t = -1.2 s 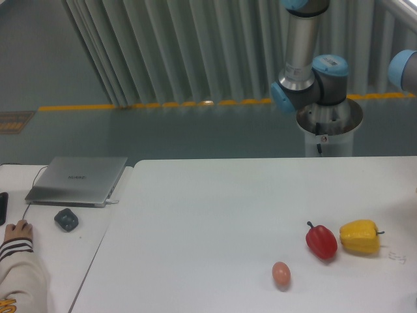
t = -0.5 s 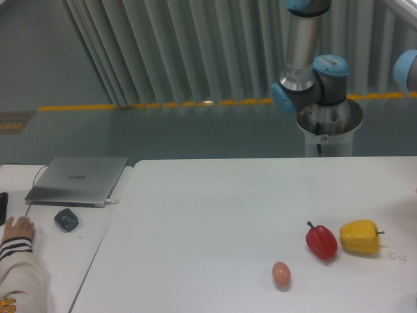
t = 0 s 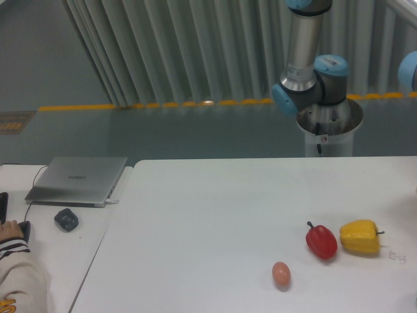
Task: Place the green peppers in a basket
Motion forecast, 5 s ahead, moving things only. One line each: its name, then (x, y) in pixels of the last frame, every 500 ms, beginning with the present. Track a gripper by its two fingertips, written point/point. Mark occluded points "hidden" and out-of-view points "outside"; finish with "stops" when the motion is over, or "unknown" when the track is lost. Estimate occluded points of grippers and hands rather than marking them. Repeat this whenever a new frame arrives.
gripper: outside outside outside outside/(414, 224) outside/(407, 240) outside/(405, 265) outside/(413, 279) outside outside outside outside

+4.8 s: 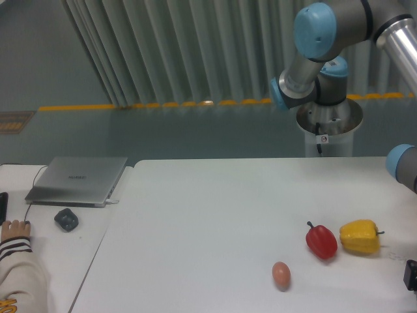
green bell pepper: hidden hidden (416, 305) (407, 267) hidden hidden hidden hidden hidden hidden hidden
gripper: outside outside outside outside/(397, 267) outside/(416, 231) outside outside outside outside outside outside

